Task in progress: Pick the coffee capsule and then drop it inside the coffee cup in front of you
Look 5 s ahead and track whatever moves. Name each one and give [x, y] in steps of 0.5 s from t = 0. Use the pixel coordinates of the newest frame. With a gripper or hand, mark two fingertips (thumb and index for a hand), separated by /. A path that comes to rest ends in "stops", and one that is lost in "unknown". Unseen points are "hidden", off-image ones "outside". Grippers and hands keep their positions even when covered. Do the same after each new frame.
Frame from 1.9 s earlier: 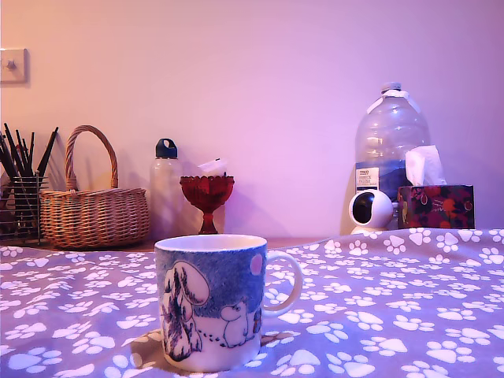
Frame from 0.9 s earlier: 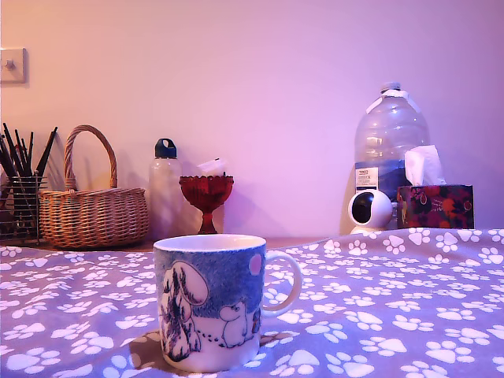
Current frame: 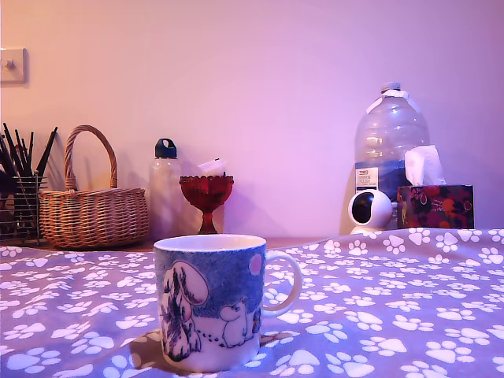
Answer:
gripper: outside/[5, 183] [16, 199]/[47, 192] [44, 211]/[73, 210] [68, 238]/[92, 237] [91, 254]/[115, 258] [126, 273]/[151, 278] [158, 288]/[184, 295] [177, 284]/[204, 290] [183, 290]/[196, 293] [185, 277]/[196, 278] [171, 229]/[181, 227]

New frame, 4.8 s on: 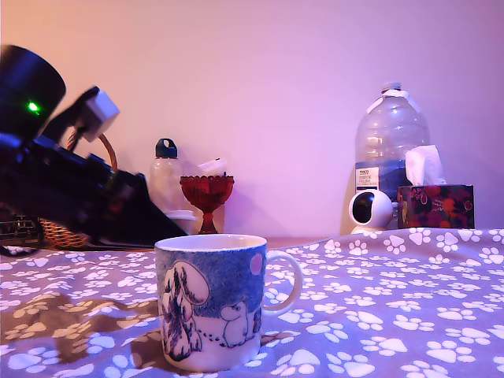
cream coffee capsule: [177, 232] [168, 181] [183, 174] [195, 204] [196, 220] [192, 224] hidden hidden hidden hidden hidden
pale green coffee capsule: hidden hidden hidden hidden hidden hidden hidden [122, 98] [123, 216] [125, 294] [126, 293]
human hand: outside outside outside outside outside outside outside [154, 138]/[130, 102] [131, 84]/[160, 92] outside outside
gripper: [177, 245]/[187, 244] [168, 196]/[176, 190] [183, 190]/[191, 182] [200, 219]/[211, 216] [194, 236]/[206, 235] [189, 240]/[201, 240] [183, 236]/[216, 232] [175, 181]/[194, 172] [112, 207]/[112, 207] [79, 206]/[80, 206] [92, 195]/[94, 195]

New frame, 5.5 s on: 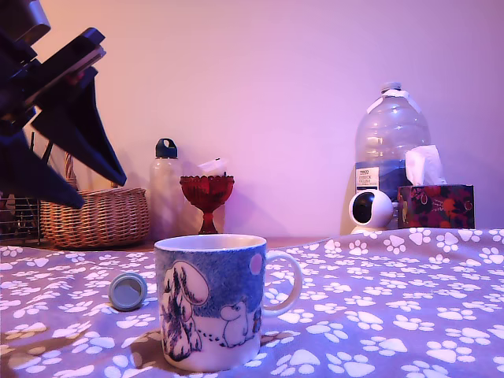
pale green coffee capsule: [128, 291] [128, 291] [128, 291] [128, 291] [128, 291] [128, 291] [128, 291] [125, 292] [119, 283] [113, 260] [117, 176]
gripper: [82, 201]/[118, 181] [34, 191]/[98, 169] [40, 196]/[106, 178] [66, 223]/[131, 208] [73, 260]/[137, 247] [93, 268]/[153, 255] [90, 302]/[151, 289] [103, 297]/[146, 288] [115, 294]/[139, 289] [110, 288]/[133, 287] [104, 197]/[121, 197]

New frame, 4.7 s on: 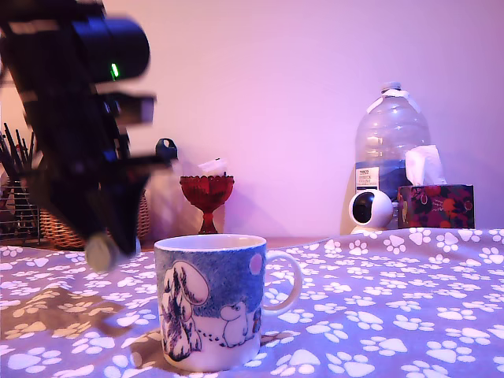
pale green coffee capsule: [110, 250] [123, 133] [158, 78] [177, 142] [192, 161] [202, 204] [192, 201] [204, 210] [205, 213] [206, 217] hidden
gripper: [106, 256]/[126, 257] [123, 133]/[139, 128] [160, 83]/[173, 72] [178, 141]/[191, 134] [192, 159]/[205, 153] [202, 201]/[216, 197] [193, 169]/[207, 163] [202, 213]/[218, 210] [204, 219]/[220, 217] [204, 219]/[221, 217] [192, 221]/[235, 215]

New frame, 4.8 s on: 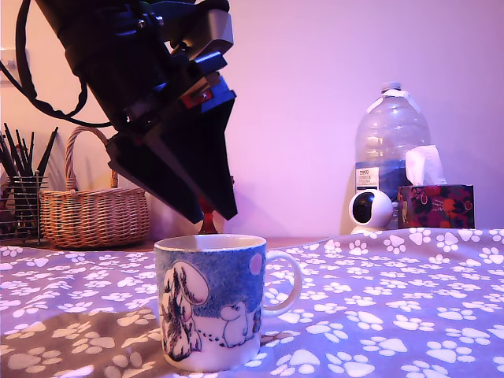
human hand: outside outside outside outside [206, 150]/[229, 151] [167, 260]/[189, 258] outside outside outside outside outside
gripper: [197, 220]/[229, 215] [192, 212]/[228, 206] [200, 154]/[209, 151] [160, 168]/[160, 167] [73, 176]/[74, 176] [24, 191]/[24, 191] [25, 194]/[26, 194] [69, 168]/[70, 167] [94, 190]/[101, 188] [75, 146]/[101, 137] [27, 135]/[56, 128]

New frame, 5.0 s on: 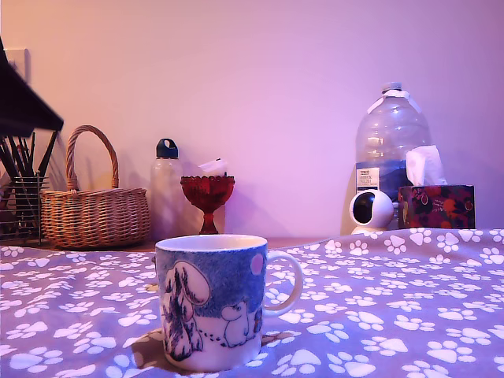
gripper: [27, 135]/[56, 128] [32, 122]/[61, 114] [55, 171]/[91, 166] [85, 208]/[120, 207] [98, 254]/[132, 255] [128, 273]/[161, 275] [151, 281]/[183, 284] [158, 281]/[180, 283] [160, 281]/[173, 282] [164, 214]/[176, 212] [157, 184]/[169, 179]

